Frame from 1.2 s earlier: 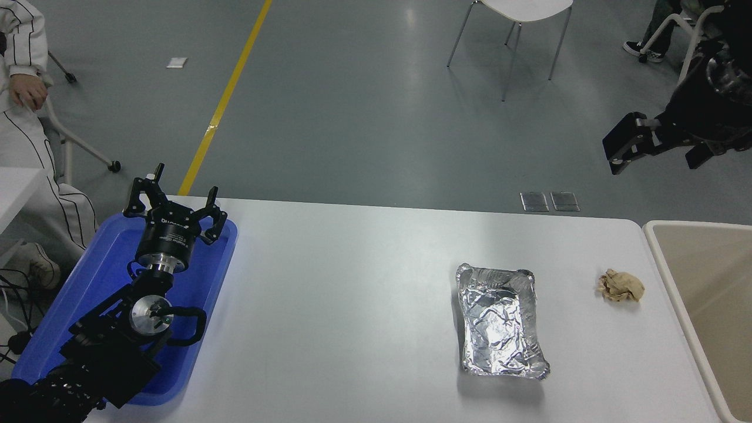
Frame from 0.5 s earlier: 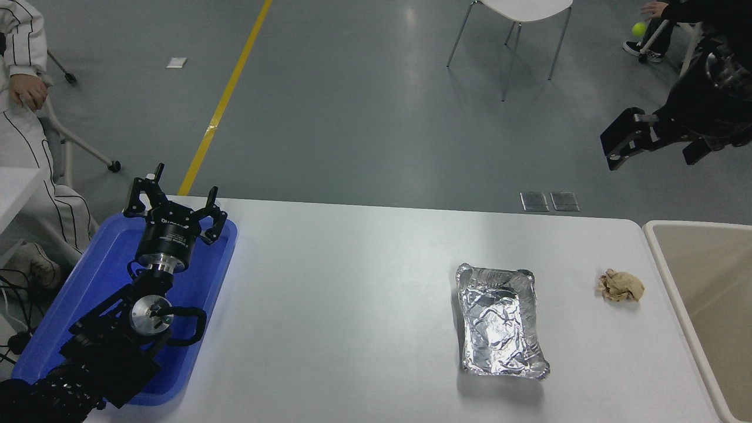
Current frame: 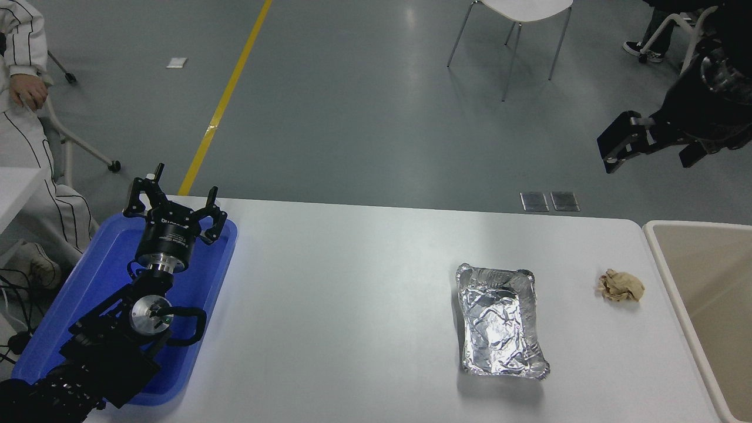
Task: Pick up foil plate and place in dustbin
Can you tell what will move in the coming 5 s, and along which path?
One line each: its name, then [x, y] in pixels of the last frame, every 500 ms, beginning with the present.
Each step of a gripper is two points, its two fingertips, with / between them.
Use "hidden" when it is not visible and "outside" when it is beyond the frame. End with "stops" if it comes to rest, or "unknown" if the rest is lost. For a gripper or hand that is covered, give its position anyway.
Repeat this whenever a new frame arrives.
aluminium foil tray: [499, 322] [499, 322] [499, 322] [499, 322] [499, 322] [499, 322] [504, 320] [513, 315] [531, 284] [554, 234] [572, 195]
robot's right gripper: [614, 164]/[686, 159] [599, 188]/[667, 185] [553, 247]/[609, 250] [525, 280]/[574, 287] [515, 308]/[559, 314] [527, 325]/[553, 328] [533, 347]/[533, 347] [545, 349]/[545, 349] [567, 326]/[567, 326] [595, 269]/[595, 269] [614, 226]/[614, 226]

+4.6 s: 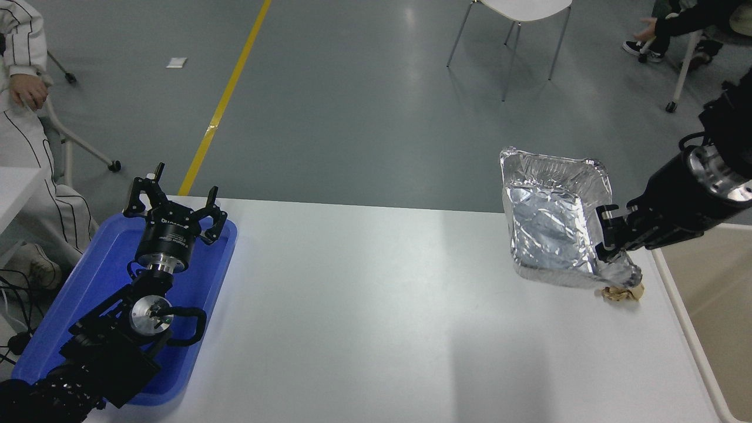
aluminium foil tray: [562, 219] [574, 190] [687, 180] hidden hidden hidden [746, 294] [739, 338] [731, 397] hidden hidden
robot's right gripper: [603, 254]/[603, 254] [620, 224]/[620, 224] [733, 222]/[733, 222] outside outside outside outside outside outside outside [731, 280]/outside

